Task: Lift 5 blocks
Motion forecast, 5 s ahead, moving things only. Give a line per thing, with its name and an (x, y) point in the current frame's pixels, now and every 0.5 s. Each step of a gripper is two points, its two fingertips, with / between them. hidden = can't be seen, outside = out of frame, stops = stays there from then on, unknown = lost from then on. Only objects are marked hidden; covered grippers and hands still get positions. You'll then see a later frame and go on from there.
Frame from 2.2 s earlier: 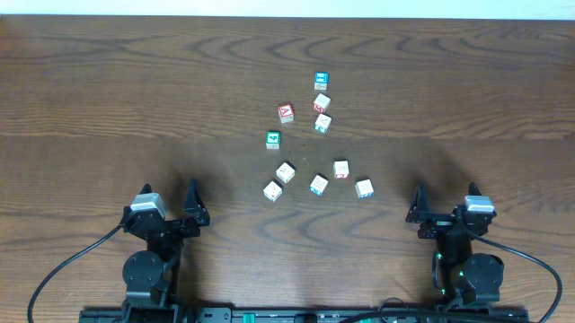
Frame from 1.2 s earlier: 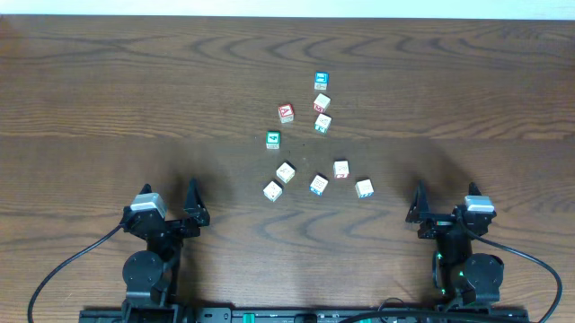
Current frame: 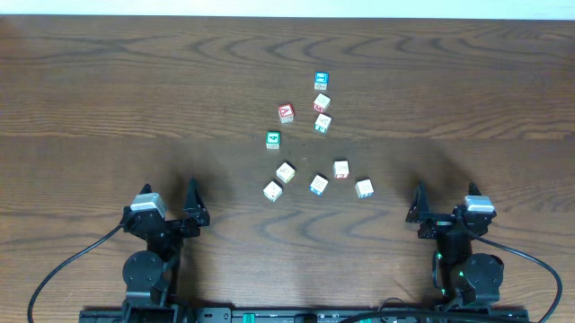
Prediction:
robot's right gripper: (419, 182)/(468, 184) (421, 181)/(469, 185) (407, 182)/(453, 177) (380, 201)/(418, 178) (387, 177)/(429, 163) (384, 164)/(425, 163) (355, 177)/(395, 165) (352, 176)/(391, 164) (352, 184)/(383, 177) (357, 187)/(384, 179) (355, 199)/(375, 191)

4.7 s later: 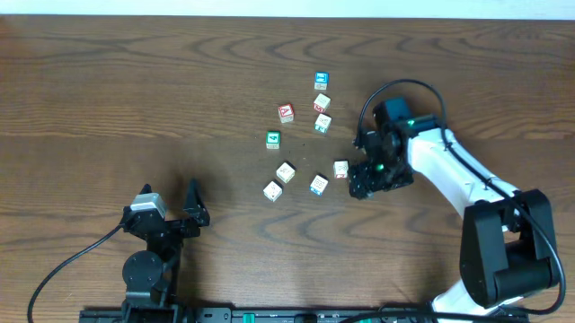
robot's right gripper: (352, 193)/(383, 184) (358, 195)/(374, 189) (365, 191)/(379, 187) (364, 188)/(373, 185) (360, 177)/(369, 176) (355, 175)/(366, 174) (345, 173)/(368, 170) (355, 183)/(382, 178) (357, 169)/(357, 169) (338, 195)/(338, 195) (330, 191)/(330, 191)

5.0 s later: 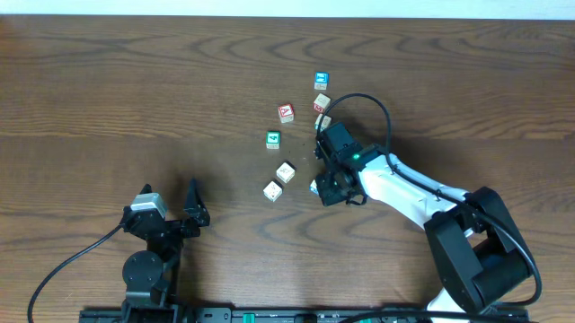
robot's left gripper: (153, 188)/(194, 183) (153, 188)/(194, 183) (153, 188)/(194, 183) (153, 188)/(194, 183) (153, 188)/(194, 183) (147, 188)/(189, 182) (155, 185)/(196, 177) (209, 183)/(235, 177) (240, 198)/(241, 198) (254, 193)/(255, 192) (262, 185)/(263, 184)
robot's right gripper: (330, 191)/(330, 191) (326, 184)/(326, 184) (335, 203)/(335, 203) (318, 200)/(318, 200) (318, 190)/(318, 190) (319, 197)/(319, 197) (382, 164)/(382, 164) (410, 169)/(410, 169) (397, 172)/(397, 172) (388, 172)/(388, 172) (378, 168)/(378, 168)

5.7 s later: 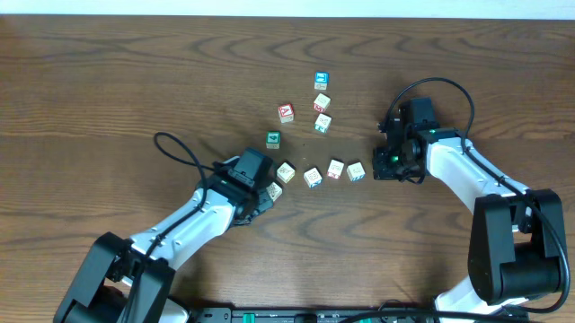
white block with blue side: (356, 171) (356, 171) (356, 171) (356, 171) (356, 172) (352, 172) (341, 173) (339, 173) (339, 173) (337, 171) (334, 169)
white block with red side: (335, 169) (335, 169) (335, 169) (335, 169) (335, 169) (334, 168) (329, 167) (328, 165) (328, 165) (326, 164) (323, 163)
white picture block: (273, 191) (277, 189) (281, 188) (284, 188) (284, 188) (287, 188) stops
robot's left gripper: (261, 206)/(262, 206) (271, 192)/(272, 191) (274, 187)/(275, 187) (276, 183)/(277, 182) (275, 182)/(276, 182) (281, 188)/(282, 188) (284, 187)/(284, 186) (284, 181)/(285, 181) (284, 177)/(285, 176) (279, 189)/(280, 188) (278, 190)/(279, 190)
robot's right gripper: (378, 170)/(378, 170) (378, 172)/(378, 172) (378, 172)/(378, 172) (378, 173)/(378, 173) (369, 179)/(369, 179) (364, 174)/(364, 174) (347, 181)/(347, 181) (347, 180)/(347, 180) (348, 183)/(348, 183) (349, 181)/(349, 181) (344, 172)/(344, 172)

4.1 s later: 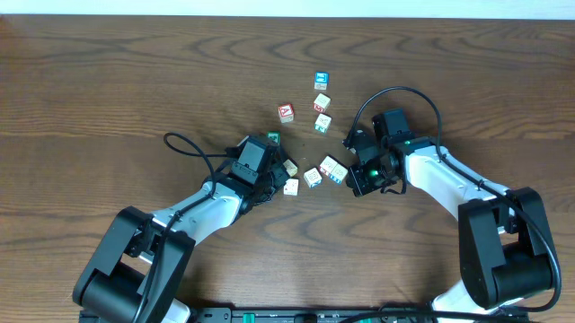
robot's left gripper: (283, 177)/(284, 176) (278, 190)/(279, 189) (278, 190)/(279, 190) (278, 190)/(279, 189) (265, 181)/(266, 181) (268, 179)/(269, 178) (275, 169)/(276, 169) (278, 169)/(279, 168) (282, 163)/(283, 162) (281, 169)/(282, 169) (279, 181)/(280, 181)
robot's right gripper: (348, 183)/(348, 183) (349, 181)/(349, 181) (344, 169)/(344, 169) (347, 168)/(347, 168) (344, 163)/(344, 163) (345, 170)/(345, 170) stops

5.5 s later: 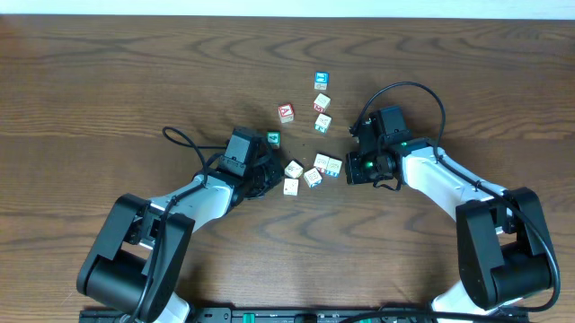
robot's left gripper: (283, 174)/(284, 173) (284, 166)/(285, 166) (278, 178)/(279, 177) (291, 179)/(292, 179) (292, 170)/(293, 170) (293, 167)/(294, 166) (291, 166)/(292, 165) (290, 169)/(291, 168) (253, 169)/(255, 169) (230, 168)/(245, 164) (222, 175)/(240, 170)
robot's right gripper: (347, 172)/(347, 172) (347, 172)/(347, 172) (347, 172)/(347, 172) (347, 171)/(347, 171) (347, 171)/(347, 171) (347, 170)/(347, 170) (334, 168)/(334, 168) (337, 166)/(337, 166) (344, 180)/(344, 180) (330, 184)/(359, 171) (320, 189)/(343, 178)

